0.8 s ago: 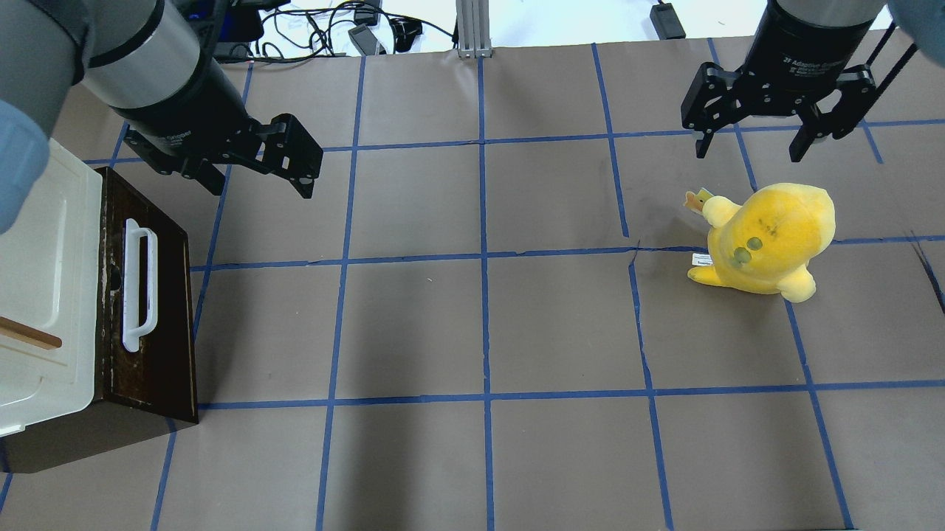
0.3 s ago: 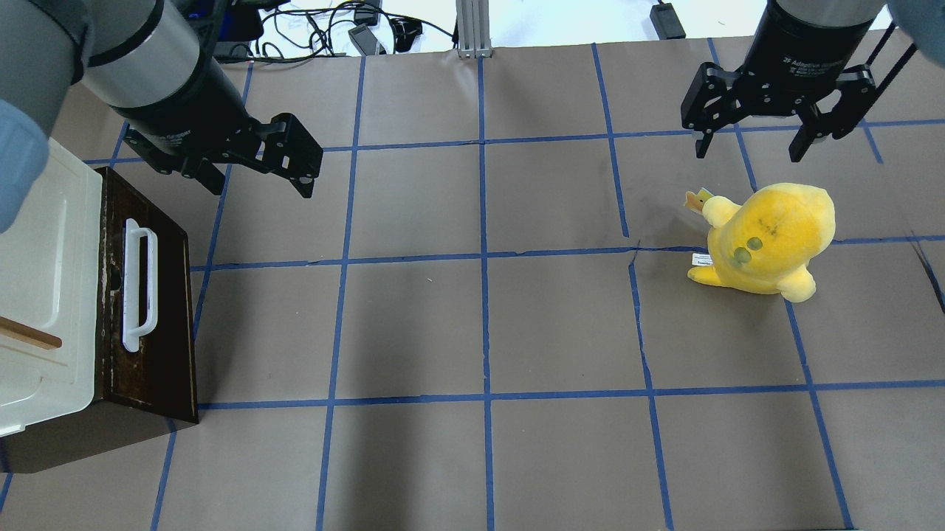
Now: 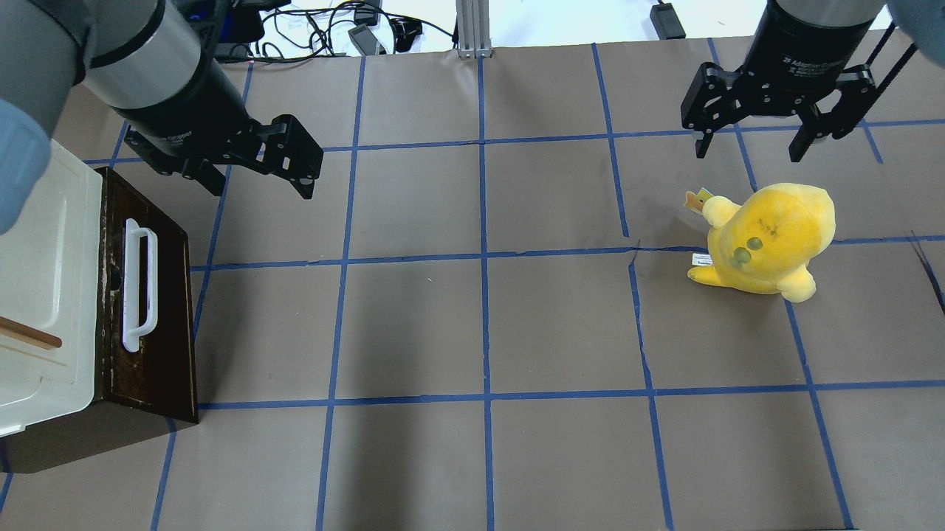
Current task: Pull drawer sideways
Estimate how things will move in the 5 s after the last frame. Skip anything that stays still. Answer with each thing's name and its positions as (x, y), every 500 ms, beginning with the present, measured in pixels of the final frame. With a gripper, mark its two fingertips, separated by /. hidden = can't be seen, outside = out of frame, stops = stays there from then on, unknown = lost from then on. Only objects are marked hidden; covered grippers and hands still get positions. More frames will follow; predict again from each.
robot's left gripper: (227, 189)/(308, 190) (231, 205)/(309, 207) (249, 229)/(323, 243) (220, 250)/(282, 282) (179, 263)/(232, 303) (143, 268)/(195, 308) (145, 267)/(189, 304) (131, 273)/(164, 302) (135, 282)/(149, 295) (138, 282)/(150, 293) (149, 278)/(160, 290)

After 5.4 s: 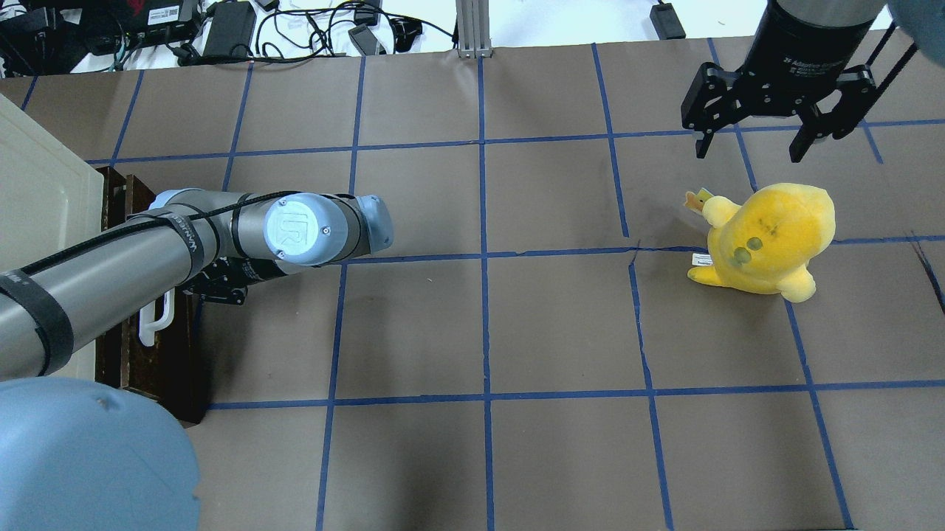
wooden drawer with white handle: (125, 286) (136, 286) (145, 285) (153, 284) (160, 283) (165, 283) stops
robot's left gripper: (155, 276)/(166, 287) (169, 270)/(180, 282) (186, 262)/(197, 274) (199, 261)/(208, 272) (210, 259)/(219, 271) (222, 256)/(231, 268) (223, 245)/(239, 268) (215, 227)/(265, 267) (218, 220)/(296, 247) (221, 219)/(306, 218) (223, 193)/(302, 183)

